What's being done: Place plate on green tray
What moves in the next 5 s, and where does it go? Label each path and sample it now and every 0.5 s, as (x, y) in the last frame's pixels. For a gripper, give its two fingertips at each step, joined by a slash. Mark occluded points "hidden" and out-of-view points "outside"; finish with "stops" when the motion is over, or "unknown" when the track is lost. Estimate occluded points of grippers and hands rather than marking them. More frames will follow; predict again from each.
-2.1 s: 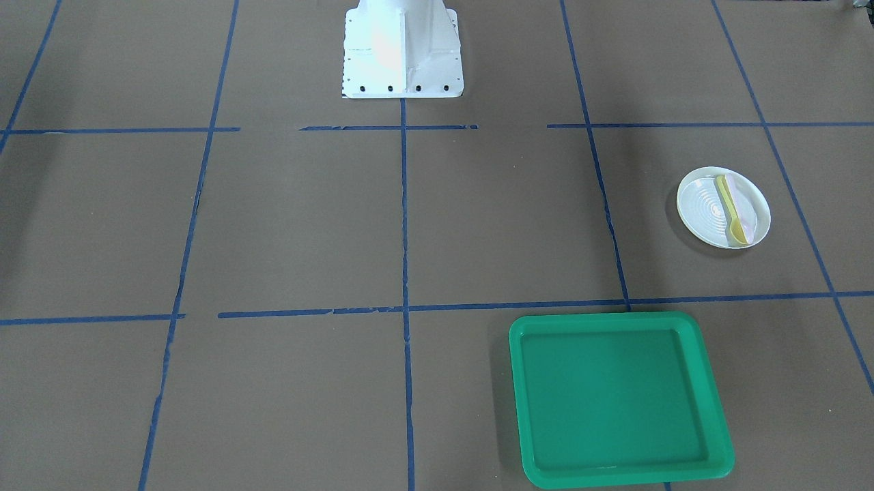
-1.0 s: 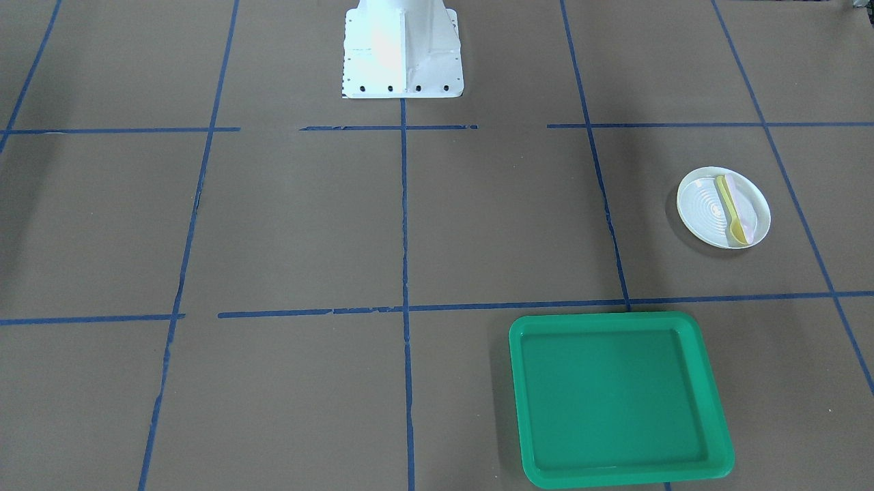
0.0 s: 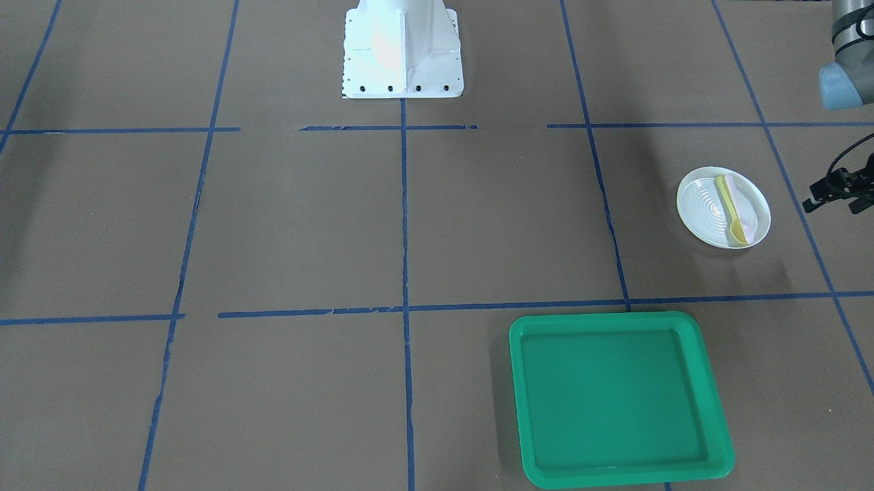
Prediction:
white round plate: (724, 207) (724, 207) (724, 207) (723, 207) (722, 207) (721, 207) (711, 192) (708, 184) (696, 256) (672, 311) (647, 364)
yellow plastic spoon: (732, 211) (732, 211) (732, 211) (731, 211) (730, 211) (728, 210) (717, 196) (712, 189) (701, 261) (676, 314) (652, 365)
pink plastic spoon: (740, 209) (740, 209) (740, 209) (739, 209) (738, 209) (736, 209) (724, 194) (719, 188) (710, 259) (685, 310) (661, 359)
black robot gripper: (803, 203)/(807, 211) (770, 206)/(774, 214) (753, 208)/(757, 215) (750, 208)/(753, 215) (753, 208)/(755, 213) (756, 207)/(757, 212) (747, 193)/(750, 198) (744, 186)/(747, 191) (740, 254)/(743, 259) (713, 296)/(716, 302) (687, 337)/(690, 344)

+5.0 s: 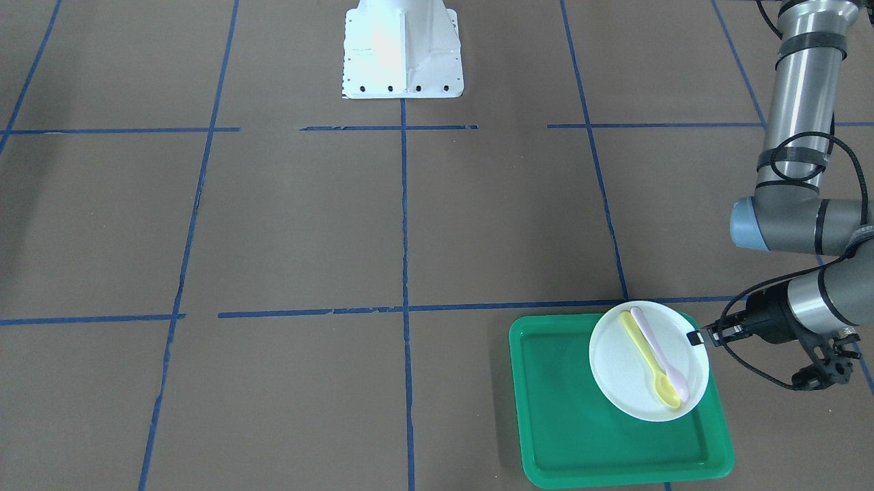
white round plate: (649, 361) (631, 391) (623, 394) (616, 394) stops
yellow plastic spoon: (653, 363) (635, 392) (625, 397) (615, 398) stops
pink plastic spoon: (662, 357) (644, 385) (634, 387) (626, 387) stops
black robot gripper: (688, 336)/(691, 342) (666, 358)/(670, 365) (658, 360)/(663, 368) (652, 360)/(657, 368) (680, 347)/(687, 357) (726, 326)/(732, 338) (771, 306)/(778, 318) outside outside outside outside

